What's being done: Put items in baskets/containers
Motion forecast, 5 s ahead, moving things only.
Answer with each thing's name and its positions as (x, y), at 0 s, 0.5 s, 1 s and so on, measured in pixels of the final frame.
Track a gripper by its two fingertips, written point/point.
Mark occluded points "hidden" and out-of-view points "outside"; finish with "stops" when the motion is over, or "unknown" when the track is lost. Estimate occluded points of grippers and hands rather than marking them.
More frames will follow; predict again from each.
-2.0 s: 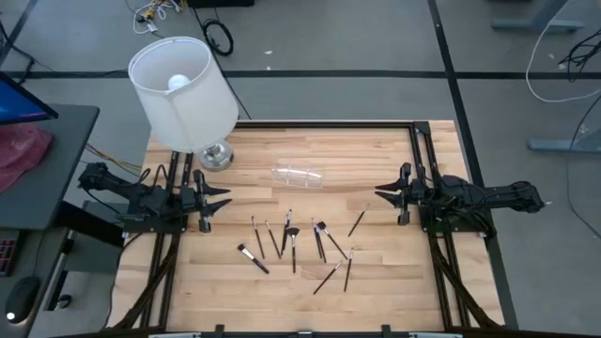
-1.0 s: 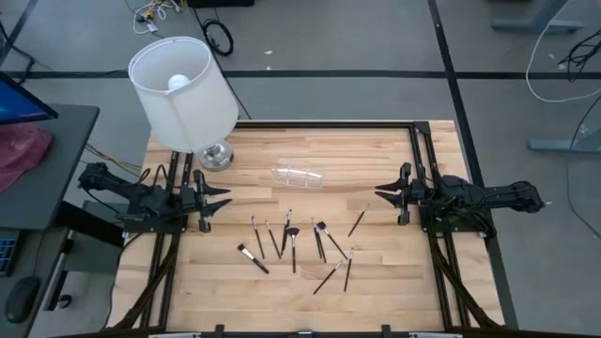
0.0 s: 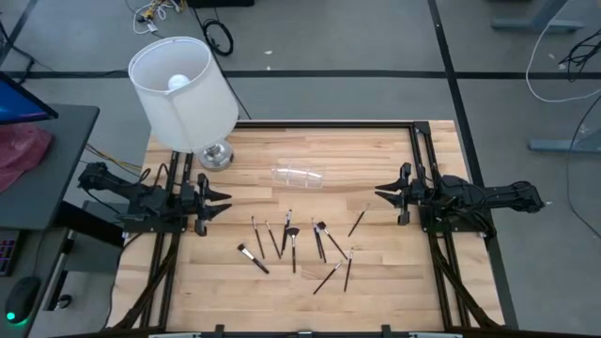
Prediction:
robot's left gripper: (232, 197)/(232, 205) (226, 188)/(226, 195) (219, 165)/(222, 171) (226, 163)/(228, 169) (236, 161)/(239, 168) (240, 157)/(244, 163) (251, 157)/(255, 164) (267, 160)/(271, 167) (267, 160)/(271, 167) (269, 170)/(272, 177) (274, 187)/(276, 194)
robot's right gripper: (375, 192)/(375, 188) (375, 192)/(375, 188) (375, 192)/(375, 188) (375, 192)/(375, 188) (375, 192)/(375, 188) (375, 192)/(375, 188) (375, 192)/(375, 188) (375, 192)/(375, 188) (375, 192)/(375, 188) (376, 191)/(376, 187) (390, 176)/(392, 172)

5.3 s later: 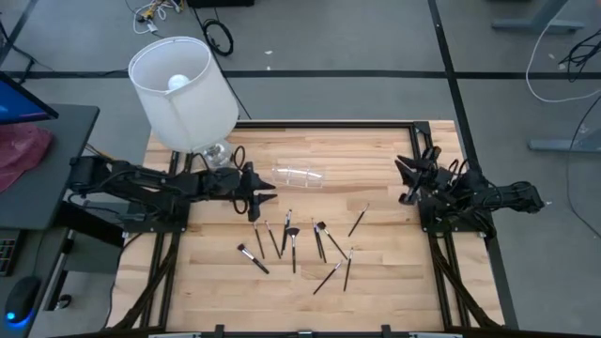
robot's left gripper: (277, 190)/(278, 197) (278, 195)/(277, 202) (274, 214)/(271, 222) (265, 252)/(261, 258) (258, 259)/(255, 266) (254, 252)/(253, 255) (262, 247)/(261, 250) (279, 186)/(278, 189) (281, 156)/(280, 159) (287, 154)/(284, 156) (293, 157)/(288, 160)
robot's right gripper: (395, 160)/(397, 156) (386, 160)/(387, 156) (359, 171)/(362, 164) (351, 169)/(355, 160) (351, 173)/(353, 164) (351, 174)/(353, 165) (345, 177)/(347, 167) (330, 165)/(334, 155) (332, 160)/(337, 151) stops

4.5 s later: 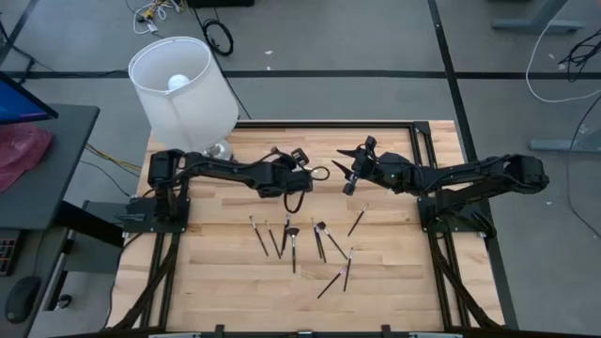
thin black makeup brush: (359, 220) (359, 220) (359, 220) (359, 220) (359, 220) (359, 220) (358, 219) (357, 219) (354, 217) (349, 214) (342, 208)
robot's left gripper: (288, 155)/(285, 157) (294, 157)/(288, 160) (302, 155)/(293, 160) (288, 153)/(285, 161) (278, 205)/(277, 216) (290, 211)/(289, 222) (295, 208)/(295, 220) (298, 204)/(298, 216) (298, 204)/(298, 216) (301, 202)/(303, 212) (327, 205)/(328, 215)
robot's right gripper: (332, 161)/(337, 151) (332, 161)/(337, 152) (332, 161)/(337, 152) (333, 163)/(337, 154) (334, 181)/(336, 171) (360, 231)/(354, 223) (360, 222)/(357, 216) (361, 219)/(358, 214) (357, 220)/(355, 217) (349, 213)/(349, 212) (337, 209)/(337, 208)

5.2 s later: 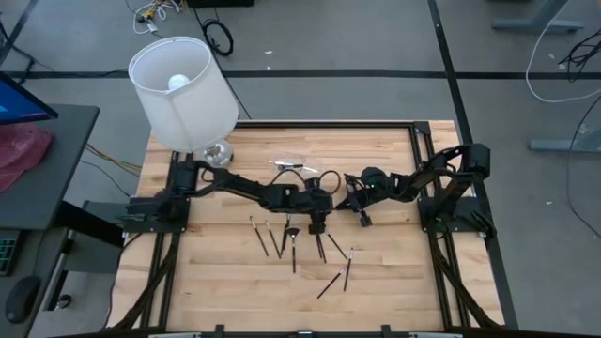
thin black makeup brush: (339, 206) (338, 206) (338, 206) (335, 205) (315, 199) (293, 188) (296, 175) (300, 173) (300, 172) (300, 173) (308, 168)
robot's left gripper: (330, 202)/(331, 213) (329, 205)/(330, 215) (330, 207)/(330, 211) (328, 205)/(328, 207) (317, 201)/(318, 203) (283, 169)/(284, 170) (294, 178)/(294, 179) (296, 177)/(296, 179) (295, 175)/(296, 176) (295, 174)/(296, 177) (289, 167)/(293, 178)
robot's right gripper: (336, 209)/(336, 209) (334, 207)/(334, 207) (334, 209)/(334, 208) (332, 205)/(331, 203) (330, 192)/(330, 183) (346, 184)/(345, 174) (327, 180)/(327, 171) (306, 173)/(305, 163) (306, 172)/(306, 166) (306, 170)/(306, 170) (305, 165)/(305, 164)

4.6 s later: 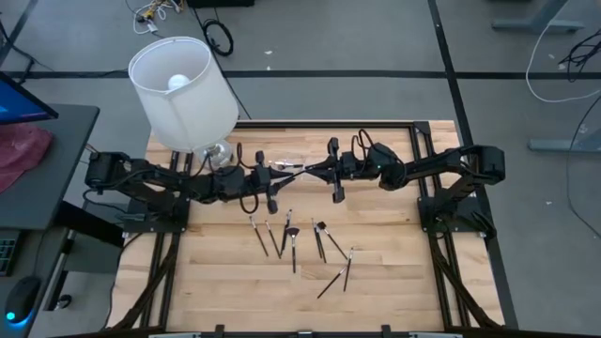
thin black makeup brush: (300, 173) (310, 167) (319, 161) (321, 160) (316, 167) (313, 169) stops
robot's left gripper: (294, 174)/(295, 178) (287, 163)/(292, 174) (286, 161)/(292, 173) (286, 162)/(292, 173) (286, 162)/(292, 173) (286, 162)/(292, 173) (286, 162)/(292, 173) (286, 162)/(292, 173) (287, 160)/(292, 171) (287, 160)/(292, 172) (292, 199)/(292, 211)
robot's right gripper: (305, 171)/(305, 171) (307, 161)/(307, 160) (321, 155)/(321, 155) (321, 154)/(322, 153) (319, 157)/(322, 152) (321, 154)/(324, 147) (328, 172)/(330, 164) (330, 197)/(329, 188) (337, 214)/(335, 205) (346, 233)/(342, 225) (347, 233)/(344, 224)

